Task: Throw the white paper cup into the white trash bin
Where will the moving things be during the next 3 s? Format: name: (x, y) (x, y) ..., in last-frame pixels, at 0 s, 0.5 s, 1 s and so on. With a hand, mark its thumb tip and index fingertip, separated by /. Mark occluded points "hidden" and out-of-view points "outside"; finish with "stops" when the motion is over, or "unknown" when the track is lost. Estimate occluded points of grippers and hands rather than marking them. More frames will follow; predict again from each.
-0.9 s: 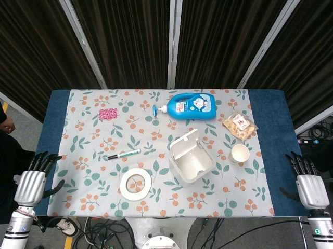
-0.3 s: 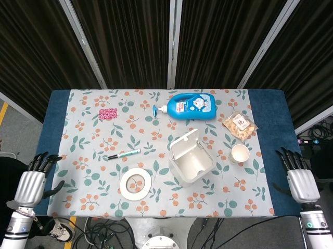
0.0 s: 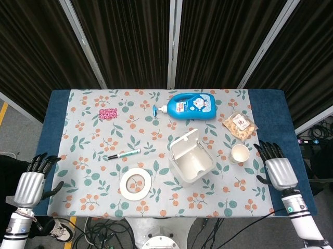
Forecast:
white paper cup: (239, 154) (239, 154) (239, 155) (237, 152) (215, 154) (195, 164) (186, 165)
right robot hand: (257, 176)/(254, 144) (236, 168)/(230, 138) (234, 164)/(229, 142) (234, 160)/(229, 142) (214, 163)/(206, 144) (202, 169)/(192, 142) (235, 172)/(230, 138)

